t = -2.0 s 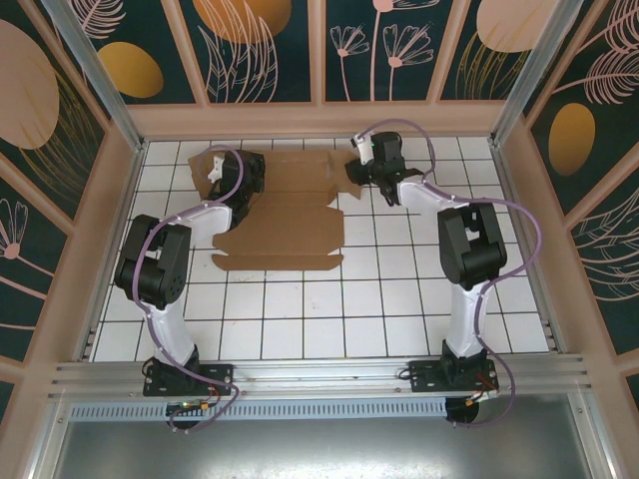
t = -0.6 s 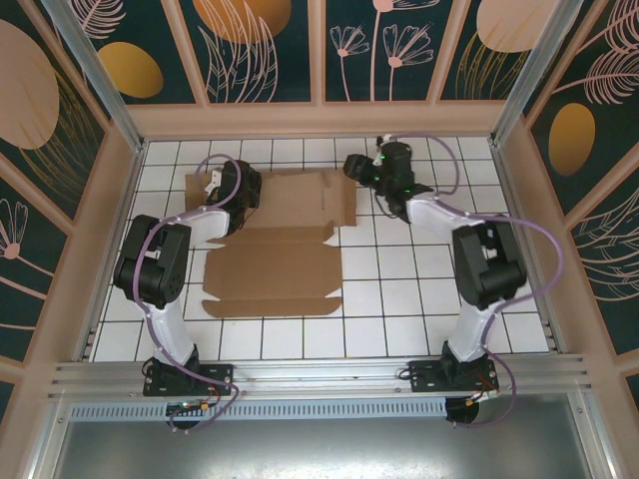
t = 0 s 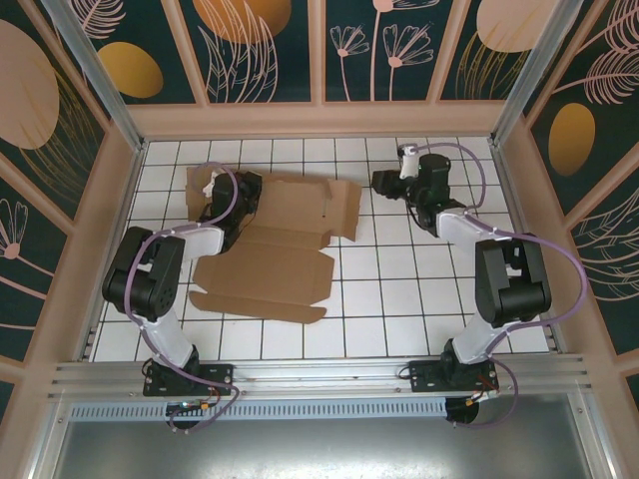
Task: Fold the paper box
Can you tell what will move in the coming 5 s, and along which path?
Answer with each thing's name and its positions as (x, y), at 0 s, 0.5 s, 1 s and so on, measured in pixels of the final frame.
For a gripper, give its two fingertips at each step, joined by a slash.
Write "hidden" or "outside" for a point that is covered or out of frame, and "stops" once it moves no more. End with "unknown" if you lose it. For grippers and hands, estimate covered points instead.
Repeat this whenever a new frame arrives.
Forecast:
brown cardboard box: (269, 242) (273, 235) (271, 233) (269, 232) (269, 232) (269, 232) (271, 229) (274, 225) (278, 221) (283, 221) (310, 241)
robot's left gripper: (257, 177)/(257, 177) (258, 180)/(258, 180) (261, 178)/(261, 178) (263, 178)/(263, 177) (264, 177)/(264, 177) (265, 177)/(265, 177) (264, 177)/(264, 176) (260, 176)/(260, 176) (261, 174)/(261, 174) (266, 192)/(267, 172) (268, 199)/(274, 185)
robot's right gripper: (374, 173)/(386, 172) (371, 164)/(385, 160) (357, 198)/(367, 186) (336, 215)/(343, 200) (328, 223)/(337, 206) (322, 212)/(337, 194) (321, 206)/(335, 193) (327, 192)/(335, 188) (332, 180)/(335, 179) (336, 179)/(338, 179) (351, 186)/(352, 185)

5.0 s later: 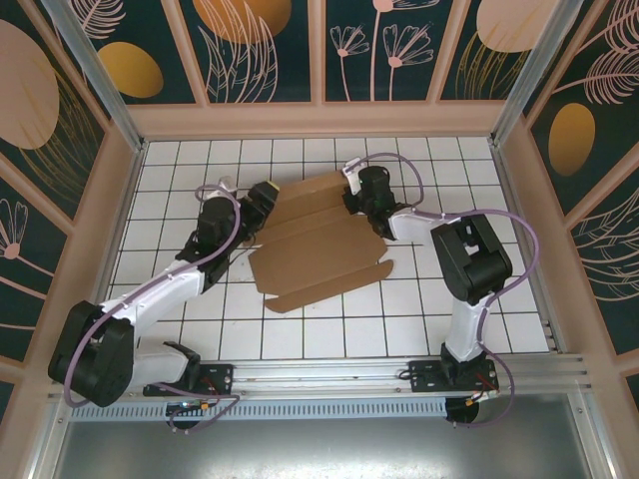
robot's left gripper: (268, 200)/(275, 186) (262, 208)/(270, 198) (241, 195)/(252, 184) (221, 195)/(234, 183) (216, 197)/(231, 186) (215, 198)/(230, 186) (210, 199)/(226, 185) (224, 200)/(245, 188) (245, 212)/(263, 198) (244, 223)/(261, 208) (256, 219)/(268, 207)
robot's right gripper: (351, 186)/(352, 185) (353, 177)/(355, 177) (350, 190)/(369, 181) (351, 193)/(372, 181) (348, 189)/(359, 183) (349, 185)/(357, 181) (352, 184)/(354, 184) (359, 191)/(361, 190) (360, 194)/(361, 193) stops

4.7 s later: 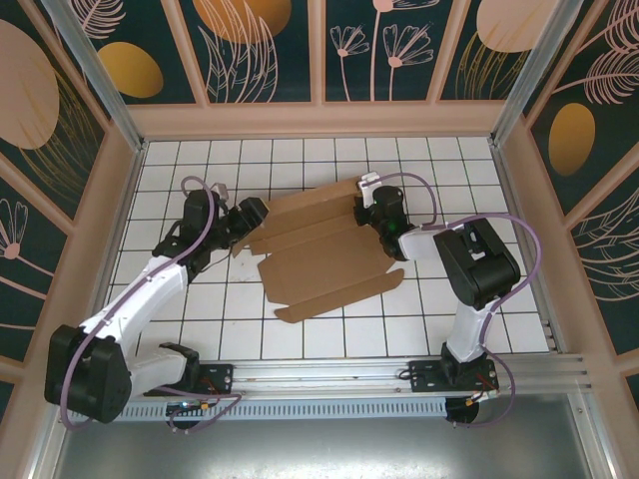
brown cardboard box: (318, 247) (316, 248) (315, 247) (316, 242) (317, 239) (318, 238) stops
robot's left gripper: (247, 222)/(264, 207) (259, 216)/(267, 207) (263, 209)/(263, 208) (237, 205)/(250, 194) (255, 230)/(275, 227) (241, 233)/(264, 228) (247, 236)/(269, 231) (259, 227)/(277, 222) (270, 224)/(285, 219) (274, 222)/(290, 217) (249, 217)/(268, 212)

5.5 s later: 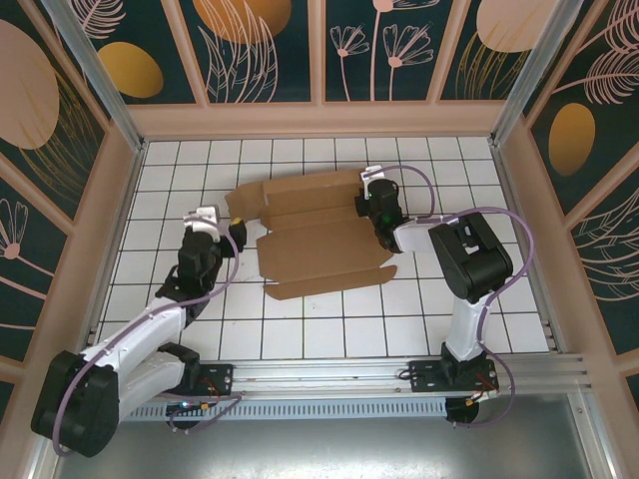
robot's left gripper: (207, 220)/(236, 218) (203, 212)/(233, 217) (218, 186)/(235, 192) (225, 196)/(237, 201) (234, 191)/(234, 191) (245, 190)/(245, 190) (252, 188)/(258, 186) (217, 181)/(240, 178) (207, 165)/(226, 163) (233, 184)/(248, 187) (219, 186)/(236, 187)

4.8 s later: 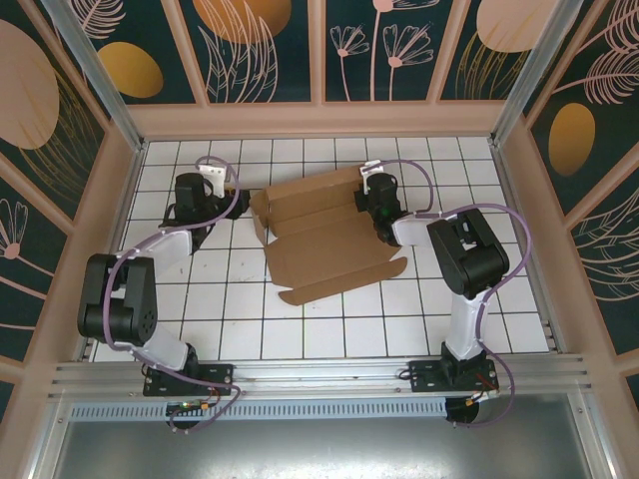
brown cardboard box: (326, 235) (323, 233) (318, 228) (316, 228) (315, 228) (313, 229) (315, 229) (311, 230) stops
robot's left gripper: (233, 190)/(247, 192) (216, 193)/(232, 196) (229, 199)/(244, 206) (241, 197)/(254, 205) (249, 194)/(263, 202) (251, 197)/(260, 201) (254, 203)/(263, 205) (250, 204)/(252, 204) (248, 204)/(250, 204) (247, 204)/(249, 204) (241, 209)/(249, 206)
robot's right gripper: (367, 184)/(369, 184) (366, 184)/(368, 183) (356, 179)/(358, 178) (355, 179)/(357, 179) (355, 182)/(357, 182) (355, 183)/(357, 182) (355, 183)/(357, 182) (353, 184)/(355, 183) stops

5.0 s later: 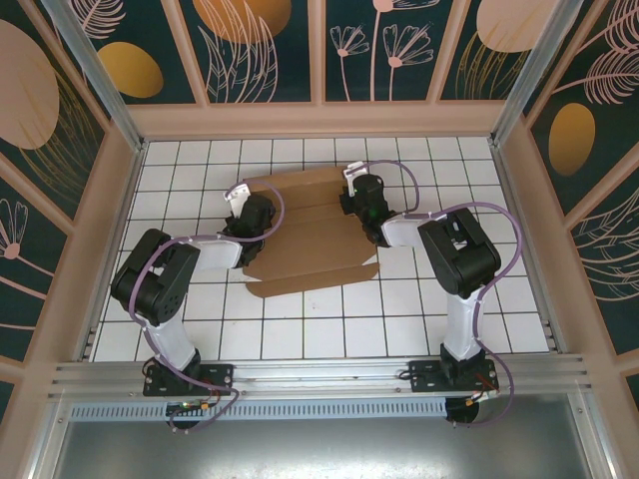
robot's left gripper: (241, 209)/(249, 206) (247, 205)/(248, 205) (231, 222)/(252, 214) (241, 216)/(261, 212) (217, 187)/(238, 177) (239, 196)/(252, 188) (242, 194)/(251, 188) (241, 192)/(250, 186) (230, 197)/(248, 187) (234, 194)/(254, 188) (219, 213)/(240, 210)
robot's right gripper: (351, 186)/(353, 185) (350, 186)/(352, 185) (350, 186)/(352, 185) (353, 185)/(356, 185) (353, 186)/(359, 185) (353, 186)/(359, 185) (347, 193)/(361, 188) (349, 200)/(371, 192) (359, 203)/(381, 195) (358, 154)/(358, 154) (346, 174)/(347, 174)

